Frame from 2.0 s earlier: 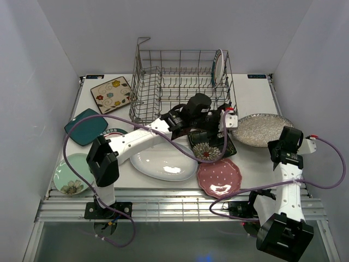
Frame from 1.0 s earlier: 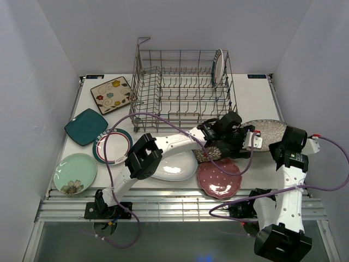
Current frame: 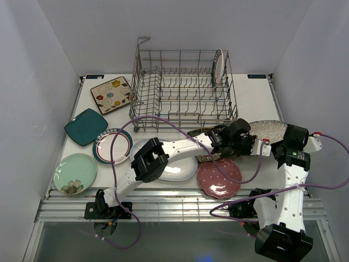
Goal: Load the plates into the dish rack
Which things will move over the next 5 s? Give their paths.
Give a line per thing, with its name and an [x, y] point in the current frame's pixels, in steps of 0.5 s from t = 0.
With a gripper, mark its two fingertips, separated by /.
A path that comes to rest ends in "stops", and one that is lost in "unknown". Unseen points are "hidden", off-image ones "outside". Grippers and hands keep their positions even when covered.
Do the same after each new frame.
large speckled plate: [265, 136] [270, 137] [276, 133] [284, 121] [287, 105] [286, 91] [279, 84] [270, 79] [247, 69] [236, 67] [232, 71]
robot's left gripper: [257, 152]/[256, 155] [263, 152]/[263, 153] [268, 148]/[267, 150] [272, 139]/[272, 140] [278, 129]/[278, 131] [281, 116]/[281, 118] [276, 111]/[277, 112] [270, 105]/[271, 107] [247, 94]/[249, 95] [238, 91]/[239, 92] [238, 94]/[239, 95]
robot's right gripper: [275, 149]/[276, 149] [283, 148]/[283, 149] [288, 143]/[289, 143] [293, 132]/[293, 133] [298, 119]/[298, 119] [300, 103]/[301, 104] [295, 97]/[296, 98] [286, 90]/[287, 91] [258, 79]/[259, 79] [245, 75]/[246, 75] [243, 76]/[244, 76]

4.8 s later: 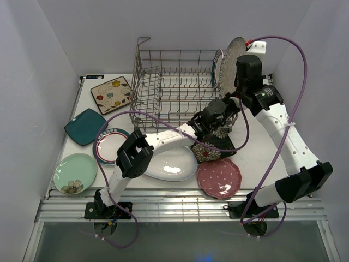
large speckled plate: [233, 70] [229, 74] [225, 79] [223, 85] [222, 88] stops
robot's left gripper: [238, 93]/[239, 94] [237, 96]/[239, 97] [234, 101]/[236, 102] [231, 106]/[232, 108] [230, 108]/[231, 109] [230, 109]/[231, 110] [230, 110]/[231, 112] [230, 111]/[235, 117] [228, 110]/[237, 120] [225, 105]/[238, 120] [219, 103]/[233, 119]
robot's right gripper: [243, 75]/[245, 76] [242, 78]/[243, 78] [237, 82]/[238, 82] [232, 87]/[233, 87] [231, 88]/[233, 88] [232, 90]/[233, 89] [232, 90]/[233, 90] [225, 78]/[228, 78] [225, 76]/[229, 76] [223, 76]/[242, 76] [229, 88]/[250, 90]

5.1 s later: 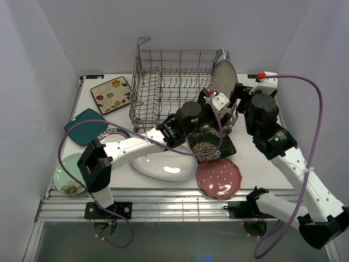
robot's left gripper: [216, 99]/[230, 115] [202, 96]/[218, 113] [180, 95]/[198, 111] [170, 98]/[188, 112] [174, 105]/[190, 120] [187, 119]/[196, 139] [188, 124]/[196, 143] stops
robot's right gripper: [232, 91]/[254, 95] [235, 105]/[254, 109] [228, 123]/[244, 130] [225, 138]/[239, 146] [223, 148]/[233, 156] [226, 150]/[234, 159] [227, 151]/[235, 159] [230, 148]/[236, 156] [228, 147]/[232, 154] [228, 150]/[229, 152] [230, 152]/[230, 153]

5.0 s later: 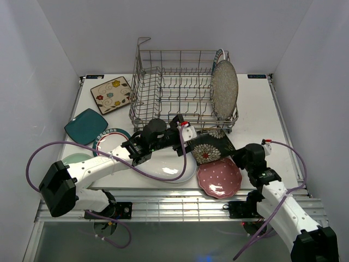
black square floral plate: [211, 146] [213, 148] [214, 151] [218, 154] [223, 156] [225, 156] [225, 156] [225, 155] [226, 154] [228, 150] [228, 140]
robot's left gripper: [189, 125]/[196, 144] [189, 125]/[196, 144] [188, 125]/[196, 144] [188, 125]/[195, 144] [194, 131]/[199, 150] [216, 147]/[218, 168] [221, 163]/[223, 182] [220, 163]/[223, 181] [222, 169]/[224, 179] [226, 168]/[227, 177] [232, 170]/[233, 179]
robot's right gripper: [230, 152]/[231, 153] [233, 155]/[233, 156] [235, 155]/[236, 156] [241, 156]/[241, 157] [245, 156]/[246, 156] [248, 156]/[248, 157] [248, 156]/[248, 157] [248, 156]/[249, 157] [249, 156]/[249, 156] [253, 155]/[253, 156] [258, 151]/[259, 152]

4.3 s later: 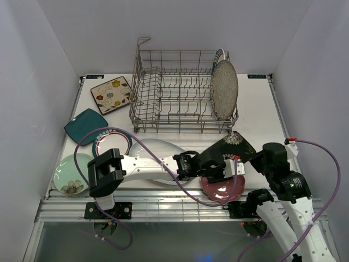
black square floral plate: [227, 153] [228, 143] [228, 133] [229, 123] [230, 113] [230, 103] [229, 101] [227, 99] [225, 97] [223, 95] [222, 94]
robot's left gripper: [224, 170]/[225, 179] [230, 168]/[231, 177] [236, 168]/[237, 175] [237, 157]/[238, 160] [236, 147]/[236, 149] [231, 128]/[232, 129] [224, 105]/[225, 106] [220, 90]/[220, 91] [213, 83]/[213, 84] [208, 75]/[208, 75] [209, 74]/[209, 75]
robot's right gripper: [250, 155]/[251, 156] [257, 154]/[257, 155] [259, 149]/[260, 149] [259, 140]/[260, 140] [258, 129]/[258, 130] [253, 109]/[254, 110] [247, 90]/[248, 90] [242, 78]/[243, 79] [228, 73]/[229, 73] [219, 64]/[220, 64] [216, 60]/[217, 61]

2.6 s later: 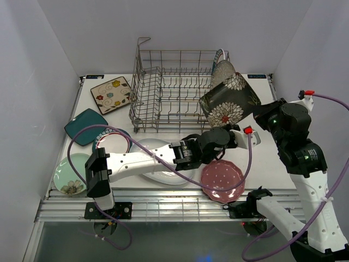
black square floral plate: [230, 102] [228, 100] [227, 99] [225, 97] [223, 95] [222, 94] [220, 92] [218, 90] [216, 88] [215, 87] [213, 85]
robot's left gripper: [230, 124]/[231, 125] [223, 104]/[224, 105] [219, 89]/[219, 90] [212, 81]/[212, 82] [208, 75]/[208, 75] [208, 75]/[209, 75] [212, 77]/[213, 78] [212, 79]/[212, 79] [209, 81]/[210, 82] stops
robot's right gripper: [253, 106]/[254, 107] [246, 88]/[247, 89] [240, 77]/[241, 77] [227, 72]/[228, 72] [218, 63]/[219, 64] [215, 61]/[217, 61] [216, 63]/[218, 63] [215, 64]/[216, 64] [212, 67]/[213, 67] stops

